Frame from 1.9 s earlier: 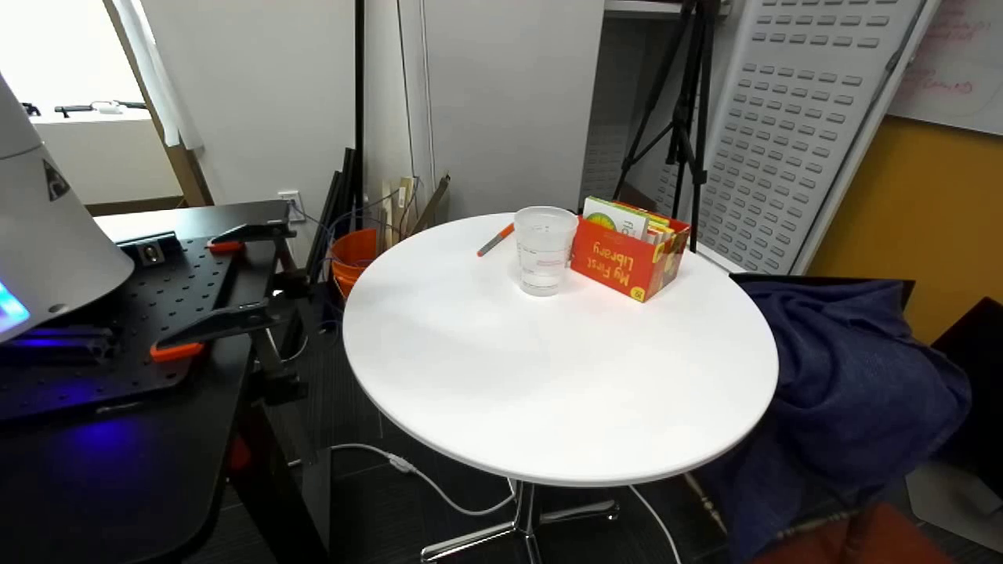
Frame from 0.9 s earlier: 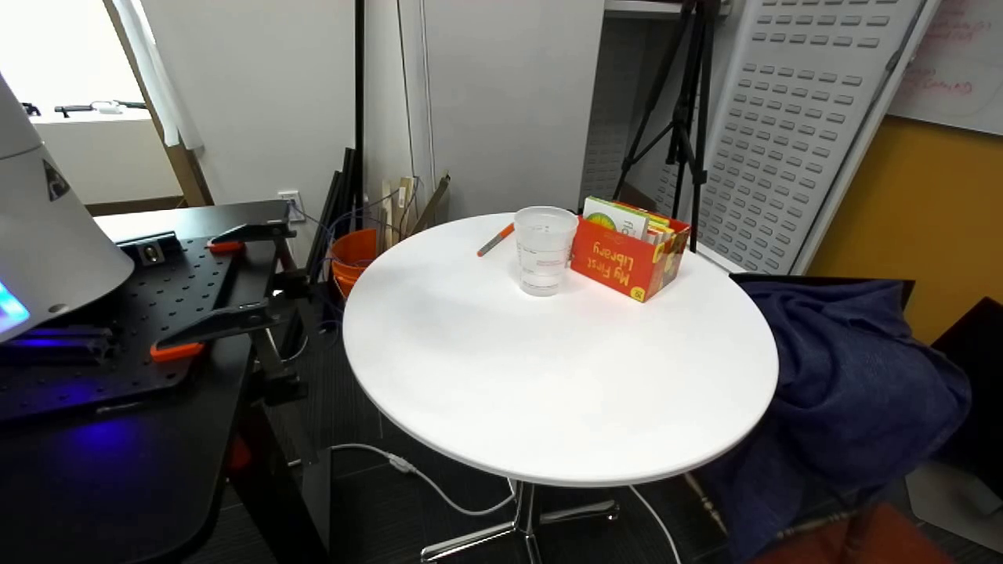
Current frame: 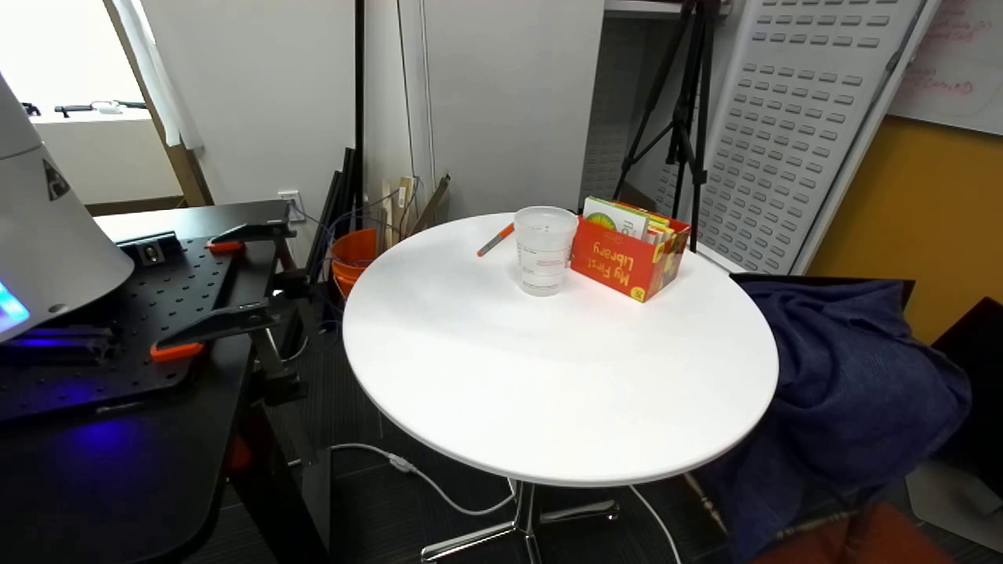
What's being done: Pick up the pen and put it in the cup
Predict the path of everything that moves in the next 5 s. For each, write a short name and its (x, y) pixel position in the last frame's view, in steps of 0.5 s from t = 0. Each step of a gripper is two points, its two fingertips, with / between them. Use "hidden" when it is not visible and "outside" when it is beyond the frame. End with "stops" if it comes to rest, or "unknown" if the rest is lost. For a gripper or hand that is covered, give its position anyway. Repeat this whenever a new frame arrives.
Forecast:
gripper: outside outside (516, 4)/(455, 15) (528, 44)/(468, 50) (543, 73)/(485, 80) (549, 84)/(491, 90) (548, 104)/(490, 109) (547, 139)/(490, 140) (548, 164)/(494, 163) (547, 179)/(497, 176) (538, 196)/(491, 190)

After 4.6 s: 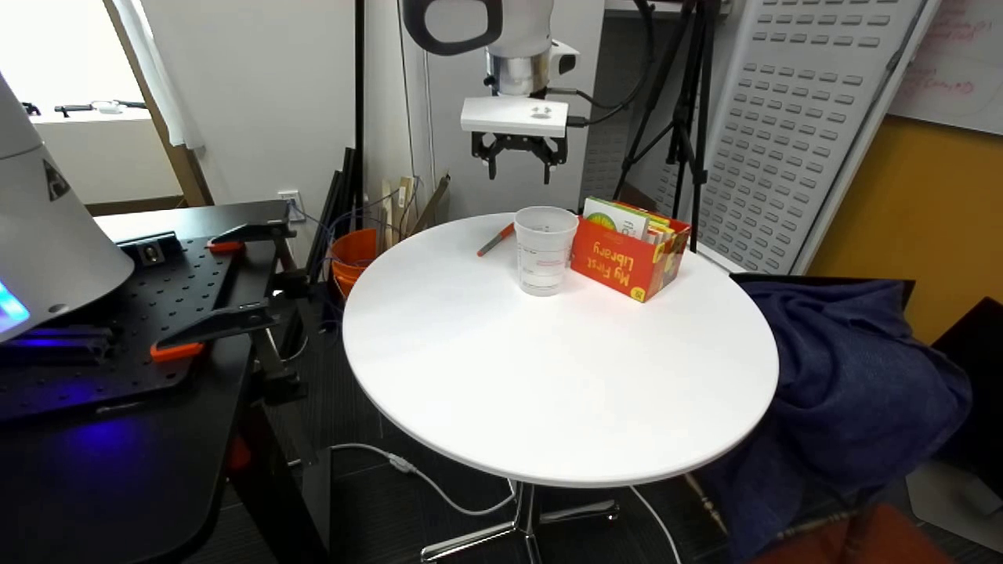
orange and grey pen: (500, 237) (500, 237) (500, 237) (500, 237) (500, 237) (504, 239) (505, 238) (520, 231) (526, 209) (529, 185) (536, 167)
gripper: (545, 181)/(496, 178) (537, 200)/(491, 194) (539, 216)/(495, 208) (538, 227)/(495, 217) (532, 230)/(493, 219) (521, 232)/(506, 228) (518, 230)/(512, 229) (537, 218)/(530, 217) (546, 197)/(540, 196) (547, 172)/(541, 172) (555, 148)/(548, 150)

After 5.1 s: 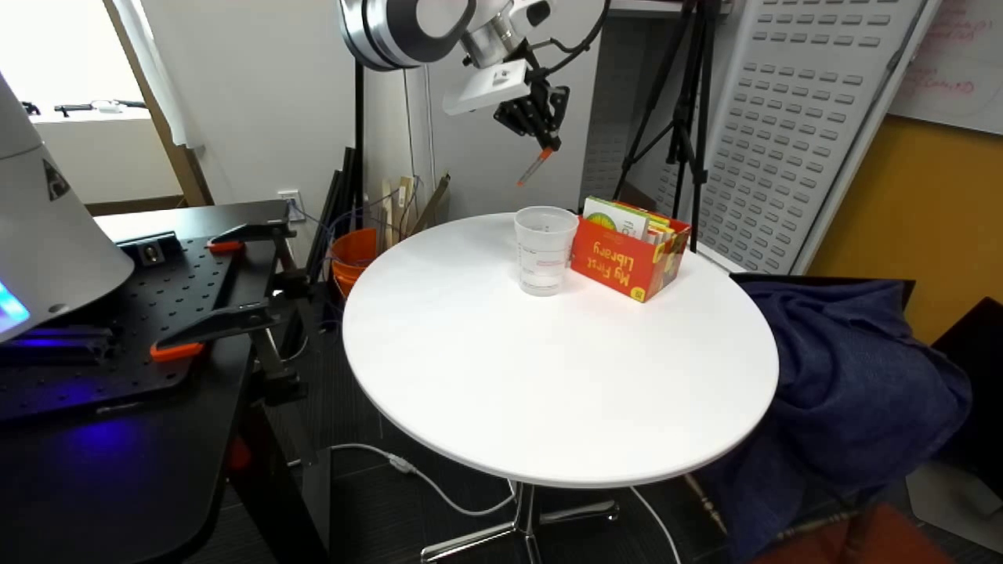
orange and grey pen: (538, 165) (556, 138) (570, 120) (579, 104) (576, 106) (566, 129) (569, 163) (573, 178) (572, 174) (570, 172) (568, 187)
gripper: (556, 147)/(550, 148) (579, 120)/(573, 121) (598, 99)/(591, 102) (610, 79)/(603, 82) (610, 69)/(605, 72) (600, 94)/(597, 96) (600, 131)/(598, 133) (605, 144)/(603, 147) (604, 139)/(602, 142) (594, 136)/(592, 138) (601, 117)/(598, 122)

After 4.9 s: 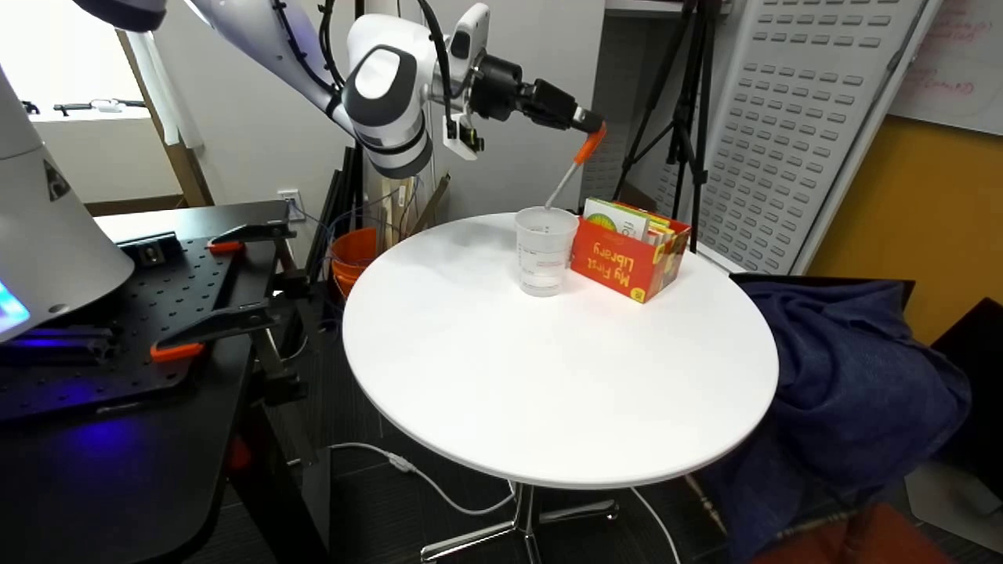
orange and grey pen: (575, 166) (547, 244) stops
gripper: (600, 119)/(598, 122) (599, 113)/(594, 124) (592, 114)/(585, 130) (591, 116)/(583, 132) (588, 120)/(580, 135) (585, 111)/(577, 122) (577, 86)/(566, 92) (567, 61)/(552, 62) (557, 54)/(538, 50) (585, 111)/(566, 105) (634, 123)/(610, 117)

